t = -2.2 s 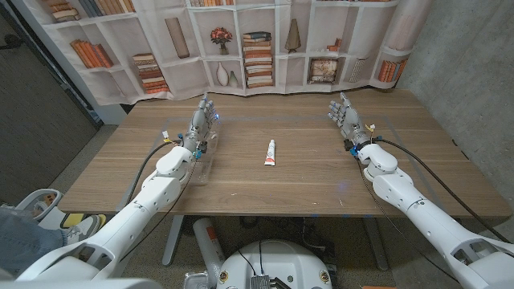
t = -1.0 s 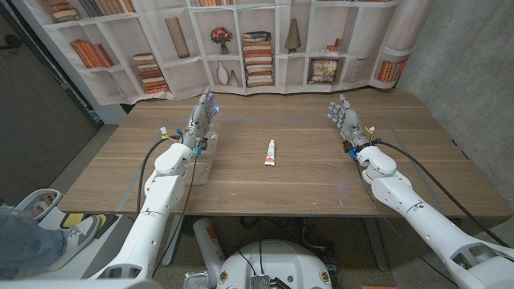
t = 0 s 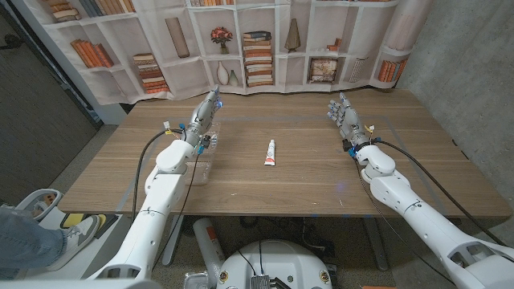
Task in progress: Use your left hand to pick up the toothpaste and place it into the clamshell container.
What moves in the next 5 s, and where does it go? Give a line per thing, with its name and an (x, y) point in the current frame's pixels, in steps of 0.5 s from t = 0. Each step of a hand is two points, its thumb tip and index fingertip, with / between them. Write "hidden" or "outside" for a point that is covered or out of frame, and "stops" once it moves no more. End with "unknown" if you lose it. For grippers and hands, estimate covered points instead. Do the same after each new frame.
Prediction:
left robot hand: (218, 87)/(214, 90) (220, 88)/(216, 87) (222, 89)/(218, 85) (225, 90)/(221, 83) (228, 93)/(223, 83) (230, 95)/(225, 84) (232, 98)/(228, 85) (236, 103)/(231, 87) (236, 107)/(231, 89) (238, 111)/(233, 91) (240, 115)/(236, 93)

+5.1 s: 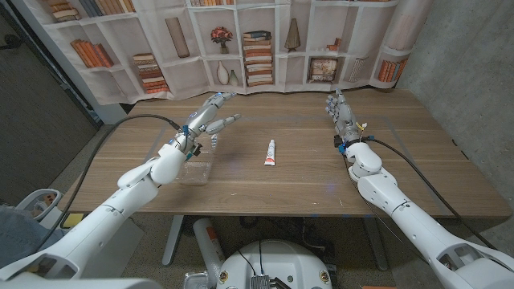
left robot hand: (240, 116)/(236, 93) (244, 119)/(241, 95) (247, 122)/(245, 98) (247, 125)/(248, 100) (248, 127)/(252, 102) (249, 129)/(254, 104) (249, 131)/(257, 107) (250, 132)/(261, 108) (251, 135)/(264, 111) (250, 136)/(267, 112) (250, 137)/(269, 116)

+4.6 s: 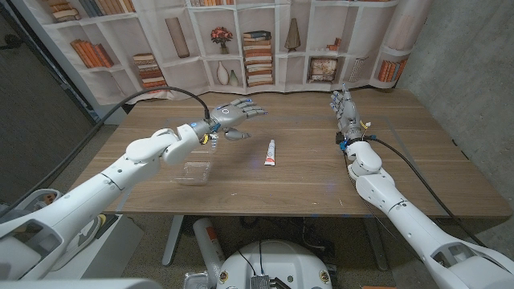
left robot hand: (250, 136)/(268, 112) (250, 138)/(270, 117) (250, 139)/(271, 119) (251, 140)/(273, 122) (253, 143)/(275, 127) (254, 145)/(277, 131) (256, 148)/(279, 135) (258, 150)/(279, 138) (258, 152)/(279, 142) (259, 154)/(280, 145) (261, 156)/(280, 148)
right robot hand: (344, 83)/(335, 92) (345, 83)/(335, 92) (346, 82)/(336, 92) (348, 82)/(337, 92) (350, 81)/(338, 92) (351, 81)/(339, 92) (353, 80)/(340, 92) (354, 80)/(341, 92) (355, 81)/(343, 91) stops

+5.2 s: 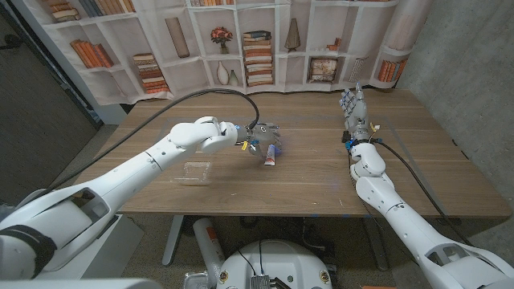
left robot hand: (262, 157)/(280, 149) (263, 157)/(280, 152) (263, 157)/(277, 153) (264, 157)/(275, 154) (264, 157)/(273, 155) (264, 157)/(272, 155) (263, 157)/(271, 155) (263, 156)/(271, 155) (263, 155)/(271, 154) (262, 153)/(270, 152) (262, 150)/(270, 148)

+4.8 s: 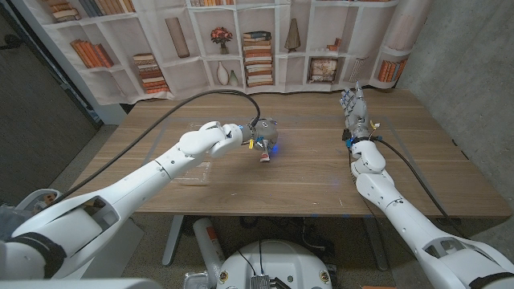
white toothpaste tube: (265, 149) (266, 146) (265, 142) (263, 139) (259, 137) (256, 136) (253, 134) (250, 133) (247, 132) (243, 131) (238, 130)
left robot hand: (262, 152)/(270, 150) (262, 148)/(271, 146) (262, 144)/(270, 142) (260, 141)/(268, 138) (257, 139)/(265, 136) (253, 137)/(261, 135) (251, 136)/(259, 133) (248, 134)/(256, 132) (245, 134)/(252, 131) (241, 133)/(248, 131) (236, 132)/(243, 129)
right robot hand: (357, 81)/(345, 90) (357, 80)/(345, 90) (357, 80)/(344, 90) (356, 80)/(343, 89) (354, 79)/(341, 89) (352, 79)/(340, 88) (350, 79)/(339, 88) (348, 78)/(337, 87) (346, 78)/(335, 86) stops

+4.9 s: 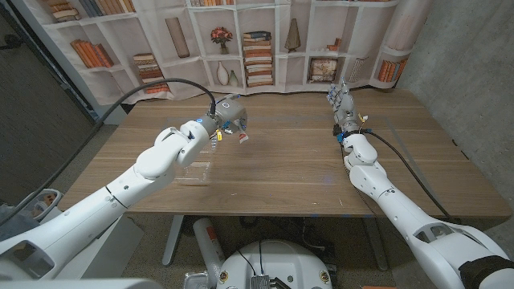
white toothpaste tube: (239, 130) (233, 128) (228, 128) (223, 127) (216, 126) (211, 125) (208, 125) (205, 125) (201, 125) stops
left robot hand: (237, 132)/(244, 129) (230, 131)/(239, 128) (226, 130)/(233, 127) (220, 129)/(228, 126) (214, 129)/(221, 125) (210, 127)/(217, 124) (206, 127)/(213, 124) (203, 127)/(210, 124) (200, 127)/(206, 124) stops

